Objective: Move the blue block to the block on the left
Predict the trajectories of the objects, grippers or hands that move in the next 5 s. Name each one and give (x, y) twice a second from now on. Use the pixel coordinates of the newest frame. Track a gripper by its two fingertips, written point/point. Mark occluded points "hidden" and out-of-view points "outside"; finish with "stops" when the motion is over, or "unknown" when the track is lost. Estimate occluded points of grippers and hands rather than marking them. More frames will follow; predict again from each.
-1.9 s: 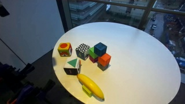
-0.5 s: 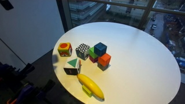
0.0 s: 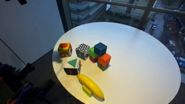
gripper: (24, 5)/(10, 2) (44, 5)/(34, 1) (60, 9)/(50, 5) (75, 17)/(65, 13) (84, 23)/(73, 17) (90, 27)/(79, 21) (94, 28)/(83, 22) (94, 28)/(83, 22) (98, 29)/(86, 24) (103, 35)/(91, 29) (105, 41)/(93, 34)

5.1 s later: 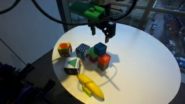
blue block: (100, 49) (100, 49) (100, 49) (100, 49) (100, 49) (101, 49) (102, 45) (99, 40) (93, 39) (85, 41) (80, 42)
gripper: (106, 42)/(94, 35) (109, 46)/(97, 39) (108, 48)/(96, 41) (107, 50)/(96, 43) (105, 51)/(96, 45) (104, 50)/(98, 46) (106, 46)/(99, 42) (104, 40)/(97, 36) (96, 39)/(90, 36) (88, 42)/(82, 39) (84, 41)/(77, 39)

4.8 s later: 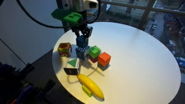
blue block: (82, 42) (78, 41) (76, 40) (75, 40) (75, 40) (74, 40) (72, 40) (67, 40) (63, 41) (62, 41) (61, 41)
gripper: (85, 42)/(79, 39) (82, 41)/(74, 39) (79, 39)/(72, 39) (79, 40)/(71, 40) (78, 39)/(71, 39) (78, 40)/(70, 40) (75, 39)/(68, 39) (71, 39)/(64, 39) (67, 40)/(59, 40) (65, 41)/(57, 40) (65, 40)/(58, 40)

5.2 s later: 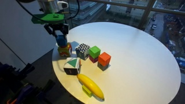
gripper: (65, 39)/(58, 39) (65, 40)/(58, 40) (66, 40)/(58, 40) (66, 40)/(58, 40) (68, 39)/(55, 39) (68, 37)/(55, 37) (64, 33)/(51, 33) (62, 31)/(48, 30) (57, 33)/(46, 31) (44, 35)/(35, 31) (38, 28)/(29, 23)

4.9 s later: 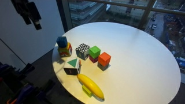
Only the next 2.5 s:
gripper: (39, 30)/(30, 25) (38, 20)/(29, 16) (36, 11)/(26, 8) (27, 5)/(17, 2) (21, 3)/(12, 0) (21, 3)/(12, 1)

